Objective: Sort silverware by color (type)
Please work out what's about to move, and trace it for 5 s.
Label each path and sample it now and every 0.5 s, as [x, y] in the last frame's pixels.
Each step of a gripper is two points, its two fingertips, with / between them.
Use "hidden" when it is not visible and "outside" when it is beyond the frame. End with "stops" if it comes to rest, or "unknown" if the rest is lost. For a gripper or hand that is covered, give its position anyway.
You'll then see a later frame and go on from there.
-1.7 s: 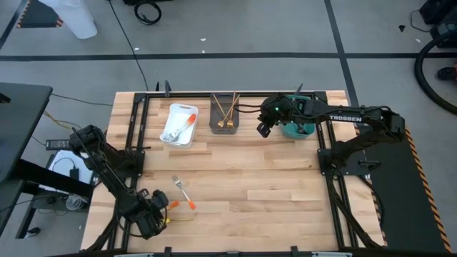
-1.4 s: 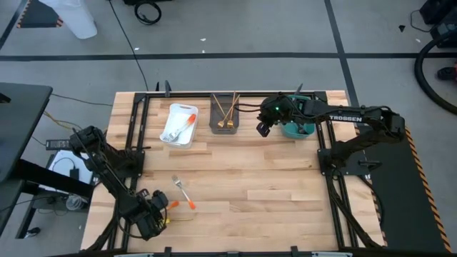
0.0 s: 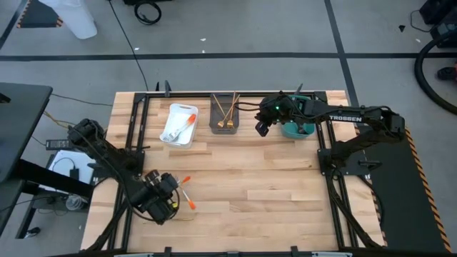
orange-handled fork: [176, 188] [179, 172] [182, 155] [184, 139] [183, 126] [180, 124] [178, 126] [178, 127] [178, 129] [177, 130] [177, 133]
robot's left gripper: [172, 190]/[172, 190] [177, 178]/[178, 178] [180, 158]/[180, 158] [184, 145]/[184, 145] [183, 131]/[183, 131] [180, 126]/[180, 126] [179, 127]/[179, 127] [177, 131]/[178, 132] [178, 127]/[181, 130] [183, 135]/[187, 139] [181, 153]/[186, 156]

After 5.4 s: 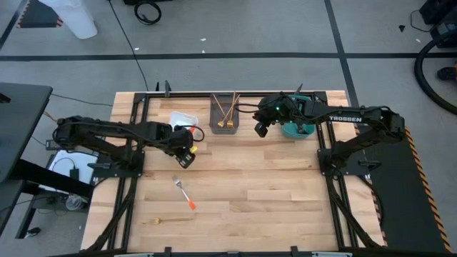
orange-handled fork: [179, 135] [179, 135] [180, 127] stops
orange-handled fork: [184, 193] [184, 193] [184, 193] [184, 193] [184, 193] [184, 193] [184, 193] [184, 193] [184, 193] [188, 191] [193, 188]
white plastic tray: [179, 133] [179, 133] [179, 125] [179, 120] stops
orange-handled fork: [181, 136] [181, 136] [181, 128] [181, 124] stops
robot's left gripper: [183, 150]/[187, 155] [178, 150]/[178, 157] [177, 138]/[178, 144] [181, 140]/[185, 146] [180, 177]/[185, 180] [184, 185]/[184, 192] [186, 186]/[183, 192] [185, 185]/[182, 190] [183, 185]/[180, 190] [184, 190]/[184, 190] [189, 189]/[189, 189]

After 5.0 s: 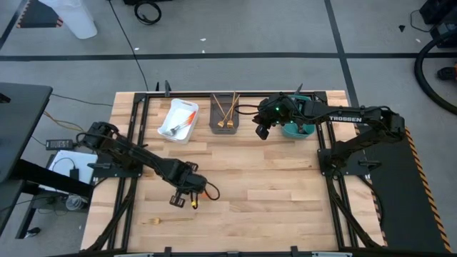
orange-handled fork: [193, 188] [200, 171] [197, 144] [191, 126] [184, 115] [179, 107] [179, 112] [179, 116] [178, 118] [178, 121] [178, 123]
robot's left gripper: [189, 189]/[189, 189] [196, 174]/[196, 174] [196, 147]/[196, 147] [190, 129]/[190, 129] [182, 117]/[183, 117] [177, 109]/[177, 109] [179, 116]/[179, 116] [178, 123]/[178, 123] [178, 125]/[178, 125] stops

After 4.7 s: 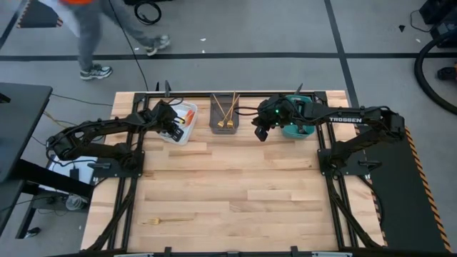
robot's left gripper: [177, 127]/[178, 127] [176, 127]/[178, 128] [178, 119]/[181, 121] [175, 126]/[178, 129] [177, 140]/[179, 143] [175, 166]/[176, 171] [175, 185]/[175, 190] [169, 205]/[169, 210] [164, 222]/[164, 227] [163, 221]/[164, 226] [166, 218]/[166, 223]

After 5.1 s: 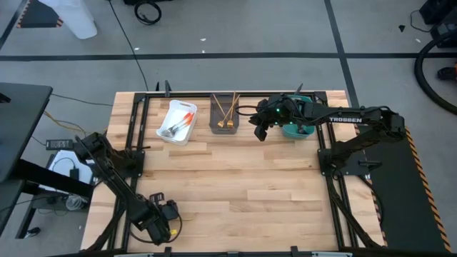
gold fork: [169, 220] [174, 214] [178, 207] [186, 196] [205, 170] [219, 151] [226, 134] [231, 122] [237, 120] [240, 121] [240, 121]
robot's left gripper: [166, 217]/[166, 222] [166, 218]/[166, 219] [171, 217]/[171, 217] [188, 197]/[188, 197] [206, 170]/[207, 170] [221, 152]/[221, 152] [227, 130]/[227, 130] [231, 119]/[231, 120] [237, 125]/[237, 125] [241, 125]/[241, 125] [241, 125]/[241, 126]
robot's right gripper: [249, 122]/[250, 119] [248, 122]/[250, 119] [247, 124]/[249, 122] [247, 125]/[248, 123] [243, 122]/[244, 120] [243, 120]/[244, 118] [240, 115]/[240, 112] [237, 116]/[237, 111] [236, 115]/[237, 110] [236, 123]/[236, 119] [236, 122]/[236, 121]

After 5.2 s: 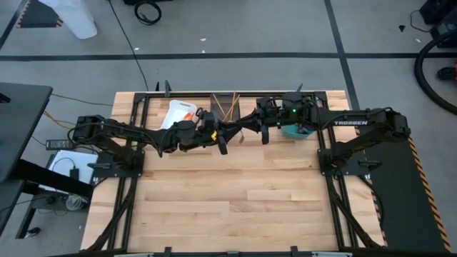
gold fork: [241, 121] [243, 128] [251, 125] [263, 116] [274, 107] [268, 106] [257, 107] [245, 108] [232, 109] [220, 108] [212, 107]
robot's left gripper: [240, 123]/[241, 126] [238, 127]/[242, 133] [230, 140]/[234, 145] [229, 141]/[233, 146] [229, 141]/[233, 146] [228, 141]/[233, 146] [234, 136]/[238, 141] [232, 128]/[236, 133] [217, 128]/[222, 133] [215, 128]/[219, 134] [215, 138]/[219, 143]
robot's right gripper: [236, 123]/[236, 123] [238, 129]/[238, 129] [243, 128]/[243, 127] [251, 120]/[252, 119] [269, 108]/[269, 107] [281, 104]/[281, 104] [261, 105]/[262, 104] [241, 109]/[241, 108] [229, 111]/[229, 111] [217, 108]/[217, 107] [207, 108]/[207, 107]

